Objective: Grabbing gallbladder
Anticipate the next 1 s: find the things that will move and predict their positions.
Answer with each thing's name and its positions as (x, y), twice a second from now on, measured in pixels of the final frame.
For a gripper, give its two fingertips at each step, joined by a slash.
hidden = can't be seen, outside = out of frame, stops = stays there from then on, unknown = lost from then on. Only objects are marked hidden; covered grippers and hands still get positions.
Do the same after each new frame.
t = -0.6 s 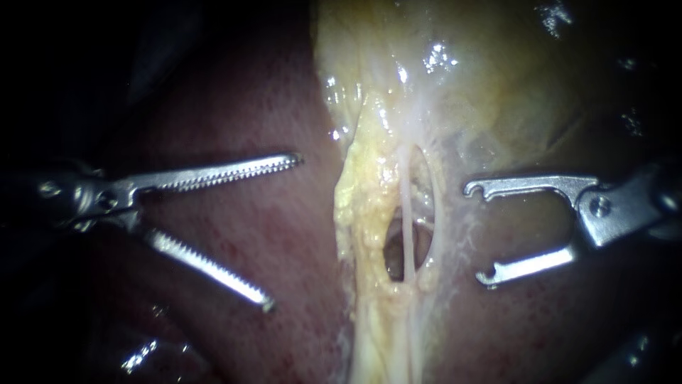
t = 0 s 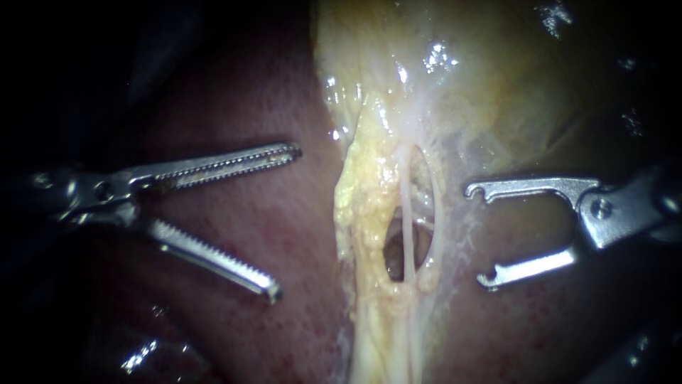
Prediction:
left gripper: (298, 151)/(278, 295) (330, 152)/(324, 260) (360, 148)/(357, 221)

